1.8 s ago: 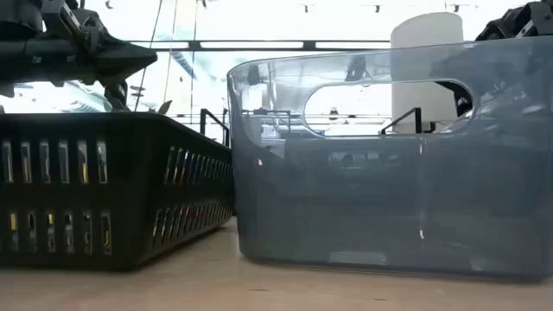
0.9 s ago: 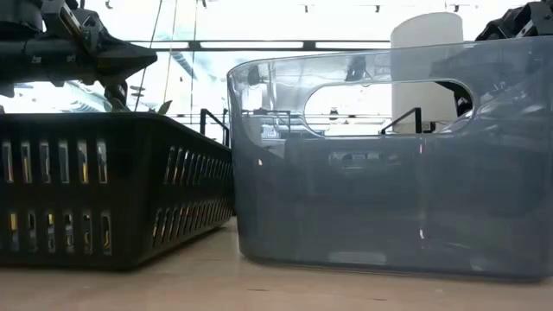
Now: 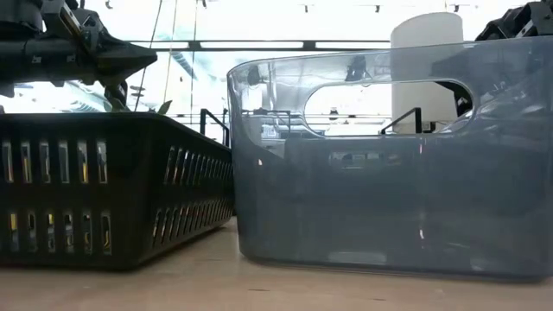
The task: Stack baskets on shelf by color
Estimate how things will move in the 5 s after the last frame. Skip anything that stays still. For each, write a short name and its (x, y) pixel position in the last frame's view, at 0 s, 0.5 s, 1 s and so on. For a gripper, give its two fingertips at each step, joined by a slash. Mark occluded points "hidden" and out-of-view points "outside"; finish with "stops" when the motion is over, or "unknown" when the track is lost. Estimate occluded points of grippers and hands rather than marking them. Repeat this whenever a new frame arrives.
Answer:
translucent gray bin: (392, 160) (392, 160) (392, 160) (392, 160) (392, 160) (392, 160) (392, 160) (392, 160) (392, 160) (385, 161) (391, 108)
robot's right gripper: (432, 65)/(428, 72) (432, 62)/(428, 70) (436, 67)/(431, 76) (438, 101)/(434, 109) (416, 86)/(412, 94) (414, 75)/(404, 85) (393, 64)/(381, 78) outside/(318, 26) (354, 119)/(335, 141) (357, 173)/(355, 174) (366, 121)/(365, 122)

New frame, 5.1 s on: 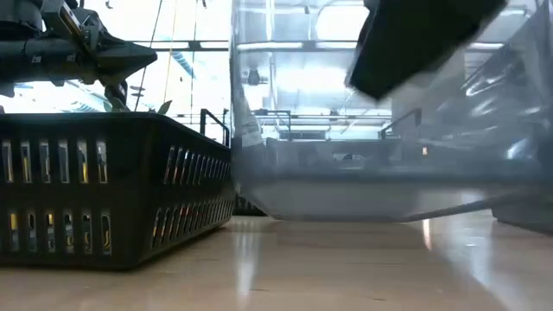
translucent gray bin: (393, 95) (379, 55) (356, 24) (354, 59) (356, 106) (358, 123) (359, 141) (359, 161) stops
robot's right gripper: (364, 88)/(364, 89) outside outside (340, 28)/(340, 29) (340, 96)/(340, 96) (346, 113)/(346, 114) (343, 112)/(344, 116) (336, 99)/(340, 108) (378, 39)/(373, 66) outside outside

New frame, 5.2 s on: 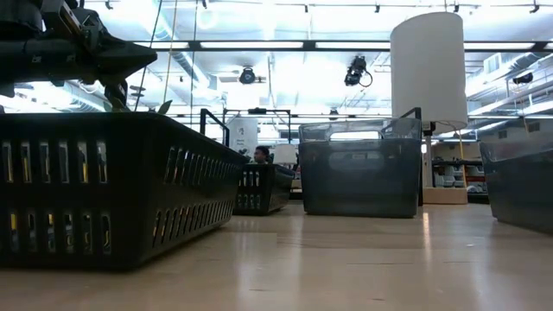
translucent gray bin: (359, 161) (359, 161) (359, 161) (359, 161) (359, 161) (360, 161) (365, 161) (369, 161) (375, 160) stops
translucent gray bin: (359, 178) (359, 178) (359, 178) (359, 178) (359, 178) (360, 178) (365, 178) (369, 178) (375, 178) stops
translucent gray bin: (534, 175) (534, 175) (533, 162) (522, 131) (461, 57) (385, 86) (378, 99) (371, 112) (372, 102) (376, 135) (376, 142)
robot's right gripper: outside outside outside outside (465, 83)/(465, 83) (377, 106)/(377, 106) (364, 122)/(364, 122) (373, 131)/(373, 133) (380, 112)/(379, 116) (384, 112)/(382, 117) (376, 107)/(372, 117)

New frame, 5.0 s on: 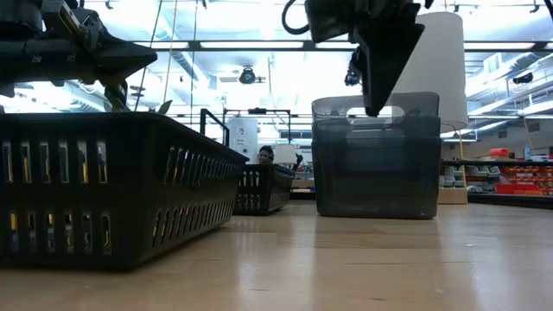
translucent gray bin: (376, 160) (376, 160) (382, 160) (380, 116) (366, 118) (361, 135) (364, 144) (367, 148) stops
translucent gray bin: (376, 178) (376, 178) (382, 178) (380, 133) (365, 128) (361, 141) (364, 147) (367, 150) stops
translucent gray bin: (376, 142) (376, 142) (382, 144) (380, 99) (366, 107) (361, 129) (364, 139) (367, 144) stops
robot's right gripper: (376, 107)/(372, 117) (370, 158)/(370, 161) (373, 169)/(373, 170) (389, 126)/(388, 126) (368, 112)/(368, 112) (365, 140)/(365, 140) (364, 151)/(364, 151) (374, 154)/(373, 154) (374, 148)/(372, 148) (371, 125)/(371, 126) (371, 77)/(372, 82)

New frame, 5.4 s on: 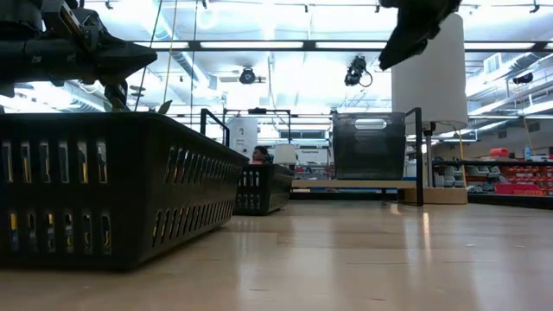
robot's left gripper: (156, 56)/(155, 52) (156, 55)/(155, 53) (156, 56)/(155, 53) (157, 55)/(156, 51) (158, 48)/(157, 44) (156, 42)/(155, 40) (167, 38)/(167, 37) (168, 31)/(167, 28) outside outside outside
robot's right gripper: (378, 59)/(379, 68) (397, 30)/(390, 43) (428, 22)/(416, 37) (446, 34)/(429, 47) (460, 41)/(439, 56) (454, 56)/(436, 70) (444, 54)/(429, 69) stops

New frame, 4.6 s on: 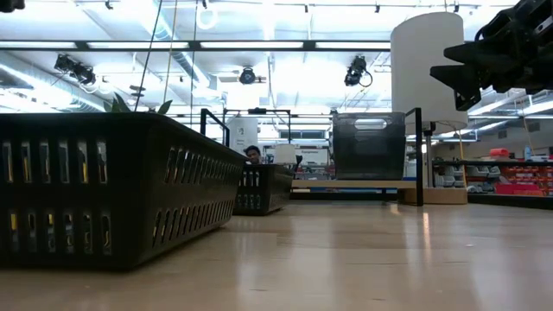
black slotted basket: hidden hidden hidden hidden hidden hidden hidden (105, 90) (107, 138) (108, 167) (108, 167)
robot's left gripper: outside outside outside outside outside outside outside/(1, 68) outside/(11, 81) (46, 64)/(83, 39) (206, 98)/(216, 86) (234, 144)/(231, 144)

